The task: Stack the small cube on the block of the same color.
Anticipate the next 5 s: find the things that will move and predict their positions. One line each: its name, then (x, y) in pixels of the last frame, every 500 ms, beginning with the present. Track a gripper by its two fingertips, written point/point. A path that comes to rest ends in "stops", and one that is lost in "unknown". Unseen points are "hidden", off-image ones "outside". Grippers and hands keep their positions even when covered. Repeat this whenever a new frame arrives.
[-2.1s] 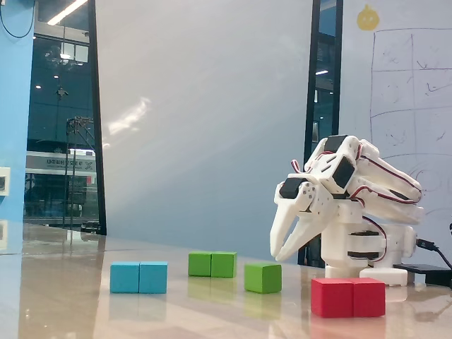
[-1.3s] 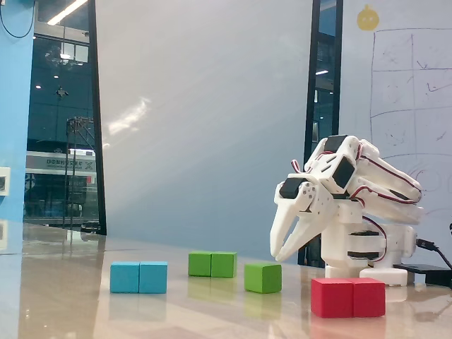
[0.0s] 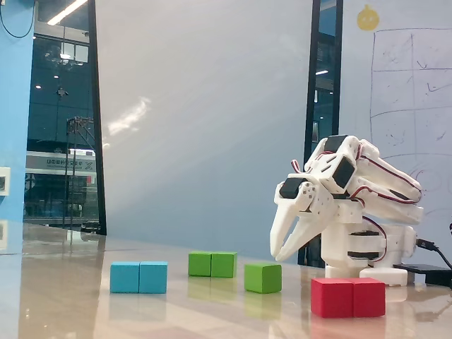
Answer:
green cube: (263, 278) (263, 278) (263, 278) (263, 278) (263, 278) (263, 278) (263, 278) (259, 278) (237, 260) (204, 229) (188, 214)
gripper: (278, 259)/(278, 259) (276, 243)/(276, 243) (259, 209)/(259, 209) (269, 249)/(269, 249) (271, 255)/(259, 255) (278, 266)/(244, 271) (286, 275)/(253, 286) (271, 281)/(253, 285) (265, 282)/(246, 284) (213, 239)/(192, 233) (193, 219)/(175, 212)

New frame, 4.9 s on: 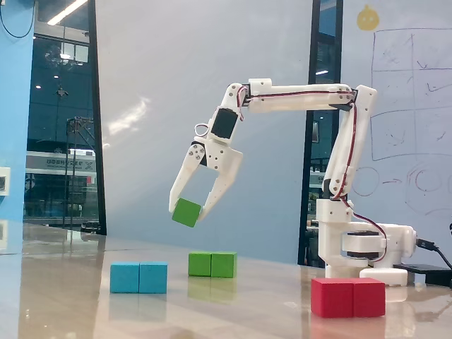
green cube: (186, 213) (192, 219) (201, 232) (208, 238) (213, 242) (214, 242) (209, 242) (204, 242) (199, 242) stops
gripper: (193, 220)/(174, 212) (198, 225)/(181, 218) (208, 238)/(190, 233) (219, 247)/(201, 244) (223, 254)/(200, 252) (223, 254)/(190, 250) (222, 249)/(171, 243) (210, 224)/(159, 215) (212, 209)/(158, 197) (240, 205)/(188, 189) (265, 248)/(217, 230)

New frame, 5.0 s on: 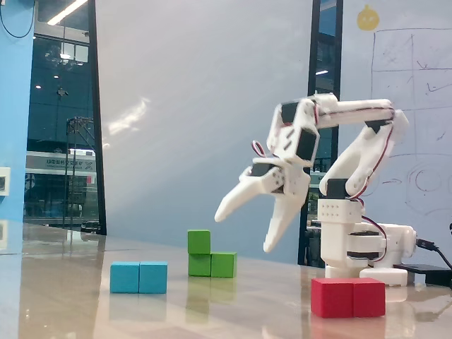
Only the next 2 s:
gripper: (265, 248)/(217, 230) (267, 265)/(250, 253) (267, 255)/(267, 255) (275, 258)/(275, 258) (276, 258)/(276, 258)

